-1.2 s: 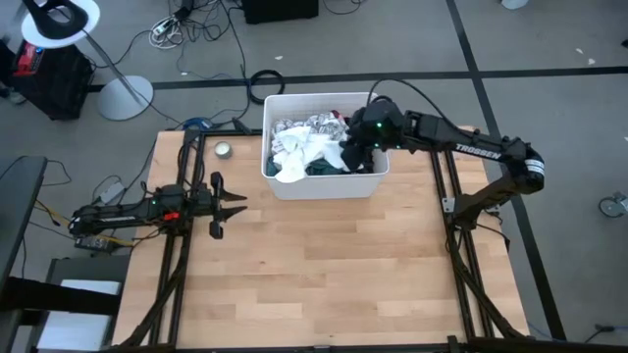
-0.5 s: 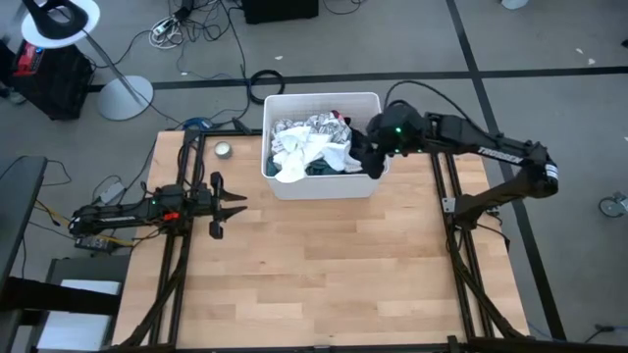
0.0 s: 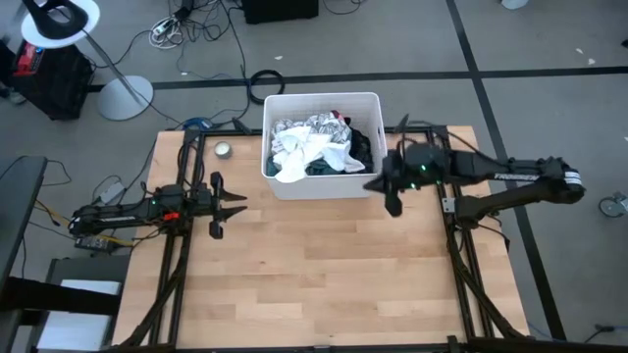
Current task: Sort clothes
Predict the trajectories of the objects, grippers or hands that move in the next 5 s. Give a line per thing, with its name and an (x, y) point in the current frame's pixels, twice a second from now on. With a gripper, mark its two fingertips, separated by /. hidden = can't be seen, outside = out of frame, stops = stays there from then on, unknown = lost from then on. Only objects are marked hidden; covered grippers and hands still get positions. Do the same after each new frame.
robot's right gripper: (363, 186)/(363, 185) (375, 204)/(375, 204) (378, 211)/(378, 211) (379, 216)/(379, 216) (384, 214)/(384, 214) (389, 211)/(389, 211) stops

